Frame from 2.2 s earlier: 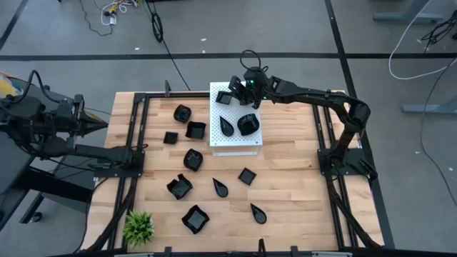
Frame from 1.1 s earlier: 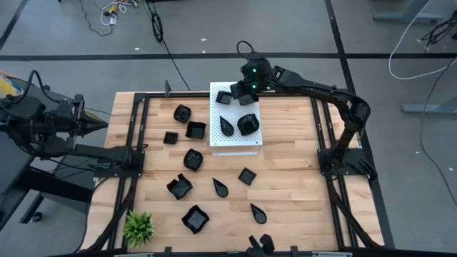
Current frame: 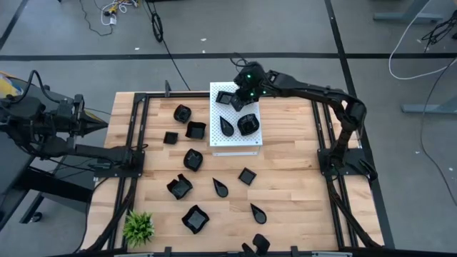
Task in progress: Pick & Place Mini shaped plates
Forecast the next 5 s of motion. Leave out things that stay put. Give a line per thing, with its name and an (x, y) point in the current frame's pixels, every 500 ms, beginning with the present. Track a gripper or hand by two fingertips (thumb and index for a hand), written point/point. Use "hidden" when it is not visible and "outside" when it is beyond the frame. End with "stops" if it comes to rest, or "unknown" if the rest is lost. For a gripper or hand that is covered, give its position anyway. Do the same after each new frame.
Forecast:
human hand: outside outside outside outside outside outside (259, 249)/(275, 256) (256, 247)/(280, 248) (252, 246)/(281, 241) (249, 247)/(277, 238) (246, 247)/(272, 235)

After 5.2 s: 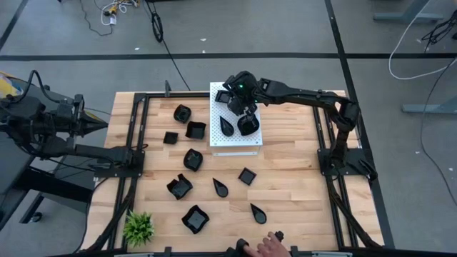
human hand: (244, 247)/(271, 233) (245, 248)/(270, 233) (245, 248)/(270, 234) (246, 249)/(272, 236) (254, 249)/(279, 249) outside outside outside outside outside outside
robot's right gripper: (231, 99)/(227, 95) (229, 98)/(228, 96) (229, 98)/(229, 98) (229, 98)/(228, 96) (229, 90)/(229, 86) (227, 88)/(228, 85) (222, 95)/(225, 93) (222, 97)/(225, 97) (222, 89)/(229, 90) (220, 92)/(227, 94) (224, 92)/(230, 91)

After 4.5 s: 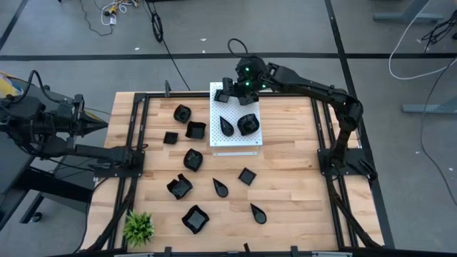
robot's right gripper: (220, 92)/(227, 94) (224, 92)/(230, 91) (226, 90)/(233, 90) (226, 92)/(233, 90) (227, 94)/(232, 88) (231, 96)/(229, 85) (230, 101)/(225, 93) stops

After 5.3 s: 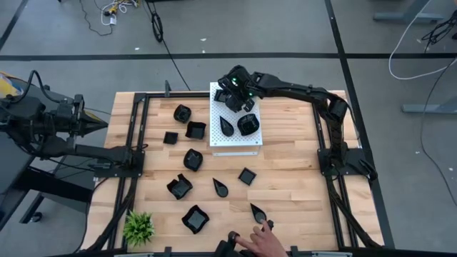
robot's right gripper: (229, 100)/(222, 94) (230, 98)/(224, 92) (229, 96)/(226, 93) (229, 96)/(226, 93) (228, 95)/(227, 94) (228, 94)/(228, 94) (226, 94)/(226, 94) (226, 91)/(226, 91) (227, 92)/(227, 92) stops

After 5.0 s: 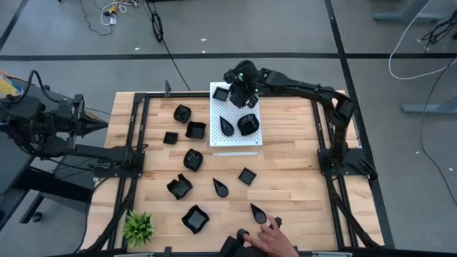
black wavy square bowl: (241, 93) (248, 87) (256, 84) (257, 86) (257, 89) (257, 89) (257, 89) (257, 89) (257, 89) (254, 91) (251, 92)
human hand: (244, 236)/(268, 216) (269, 236)/(299, 236) (285, 239)/(317, 245) (287, 239)/(318, 248) (287, 238)/(317, 246) (286, 238)/(315, 246) (285, 239)/(315, 246) (285, 241)/(314, 246) (284, 243)/(313, 246) (280, 246)/(309, 247) (279, 248)/(308, 250)
robot's right gripper: (230, 93)/(228, 91) (241, 77)/(241, 73) (254, 88)/(253, 82) (257, 99)/(256, 91) (256, 96)/(255, 89) (255, 96)/(254, 89) (254, 95)/(254, 90) (254, 94)/(254, 92) (254, 93)/(254, 93) (250, 94)/(250, 94) (246, 100)/(246, 100)

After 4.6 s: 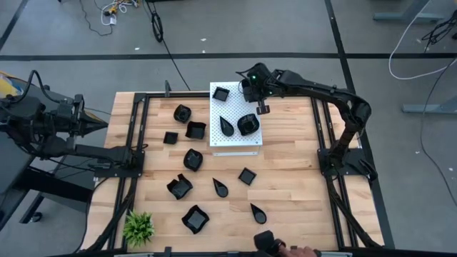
robot's right gripper: (250, 95)/(250, 95) (246, 100)/(246, 100) (246, 100)/(245, 98) (248, 98)/(248, 93) (245, 110)/(244, 105) (244, 127)/(242, 121) (246, 147)/(245, 141) (249, 171)/(247, 165) (255, 199)/(253, 192) (256, 205)/(256, 199) (254, 209)/(254, 203)

